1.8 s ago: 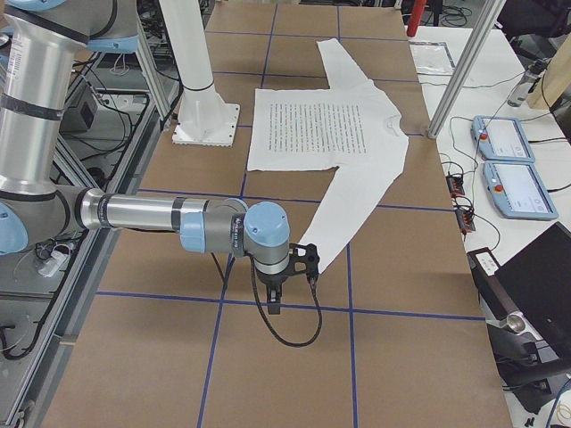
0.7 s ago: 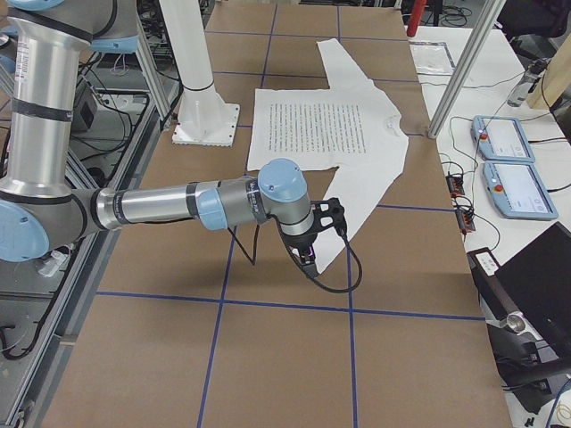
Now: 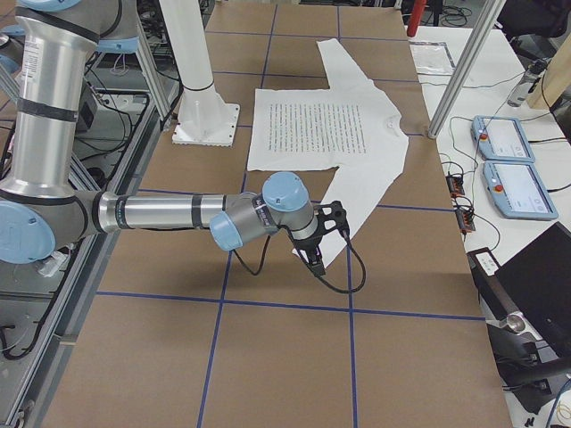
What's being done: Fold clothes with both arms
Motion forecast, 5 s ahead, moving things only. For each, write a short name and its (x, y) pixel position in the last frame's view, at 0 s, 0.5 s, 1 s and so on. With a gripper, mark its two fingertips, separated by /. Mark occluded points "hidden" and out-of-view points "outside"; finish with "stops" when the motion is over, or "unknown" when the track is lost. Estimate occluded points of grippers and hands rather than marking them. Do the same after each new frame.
robot's right gripper: (314, 241)/(321, 270) (319, 237)/(322, 263) (318, 244)/(320, 269) (322, 248)/(324, 272) (319, 249)/(321, 272) (317, 251)/(318, 273) (317, 254)/(318, 273) (318, 258)/(319, 267) (323, 249)/(323, 250) (333, 214)/(333, 215) (355, 150)/(355, 151)

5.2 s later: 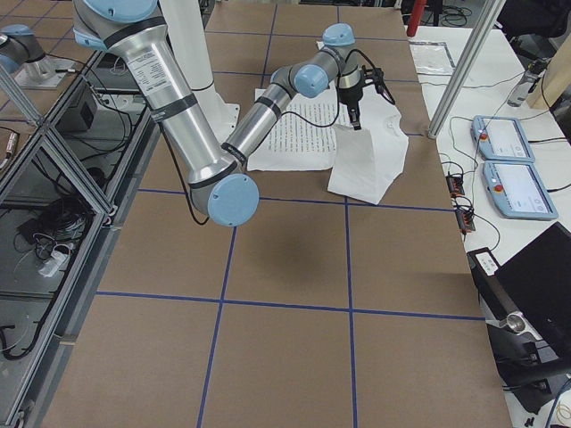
white long-sleeved printed shirt: (336, 133) (333, 129) (330, 126) stops
robot's left gripper: outside outside outside outside outside outside outside (331, 3)/(323, 11) (325, 23)/(316, 30) (322, 32)/(313, 39) (321, 37)/(312, 44)
robot's right gripper: (358, 127)/(358, 128) (361, 88)/(361, 89) (356, 77)/(356, 78) (343, 78)/(343, 80) (347, 64)/(344, 75) (365, 70)/(362, 84) (370, 98)/(372, 114) (352, 139)/(360, 157) (342, 156)/(350, 175) stops

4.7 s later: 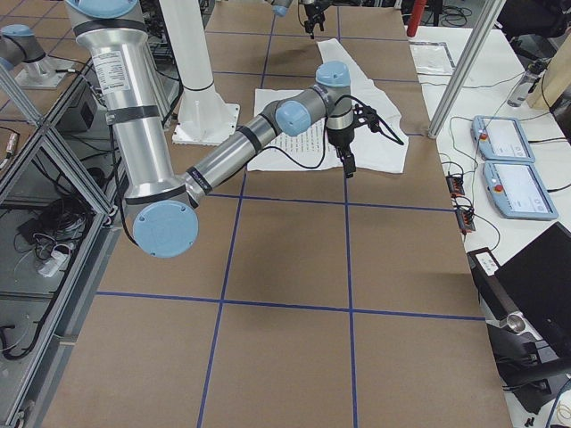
robot's left gripper: (321, 34)/(313, 41) (321, 39)/(313, 45) (321, 43)/(316, 47) (321, 43)/(316, 47) (320, 44)/(316, 47) (319, 45)/(317, 46) (319, 45)/(319, 45) (331, 41)/(331, 41) (350, 41)/(350, 41) (366, 52)/(366, 52) (359, 79)/(359, 79)

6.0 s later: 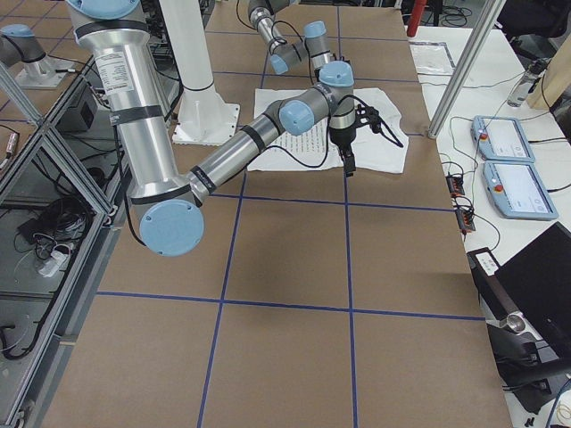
robot's left gripper: (336, 111)/(332, 115) (345, 78)/(338, 83) (352, 52)/(342, 58) (349, 48)/(339, 54) (346, 46)/(336, 51) stops
robot's right gripper: (342, 155)/(349, 175) (347, 131)/(350, 148) (349, 121)/(350, 134) (345, 123)/(344, 132) (345, 124)/(345, 131) (344, 126)/(344, 133) (344, 129)/(343, 134) (344, 130)/(343, 132) (346, 130)/(346, 130) (352, 147)/(352, 147) (357, 156)/(357, 156)

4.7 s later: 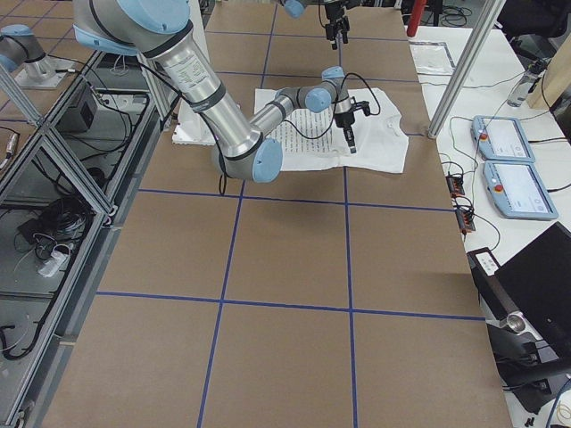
robot's left gripper: (345, 46)/(335, 51) (345, 45)/(335, 51) (344, 46)/(334, 51) (327, 45)/(318, 49) (297, 56)/(291, 60) (276, 69)/(271, 76) (270, 78)/(267, 87) (263, 84)/(261, 90) (260, 86)/(258, 92) stops
robot's right gripper: (354, 153)/(354, 153) (358, 154)/(358, 156) (350, 138)/(353, 150) (317, 131)/(319, 148) (284, 130)/(282, 148) (265, 135)/(261, 152) (262, 135)/(258, 153) stops

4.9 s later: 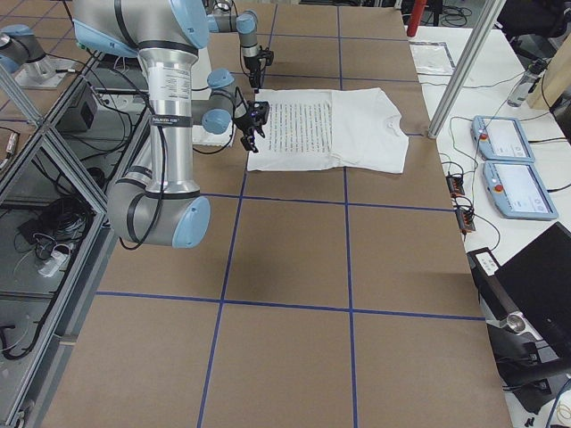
robot's right gripper: (261, 134)/(257, 152) (261, 134)/(257, 152) (261, 134)/(257, 152) (261, 134)/(257, 151) (259, 137)/(256, 154) (255, 144)/(252, 158) (254, 157)/(251, 169) (253, 160)/(251, 171) (254, 161)/(252, 171) (255, 163)/(253, 172) (255, 165)/(253, 172)

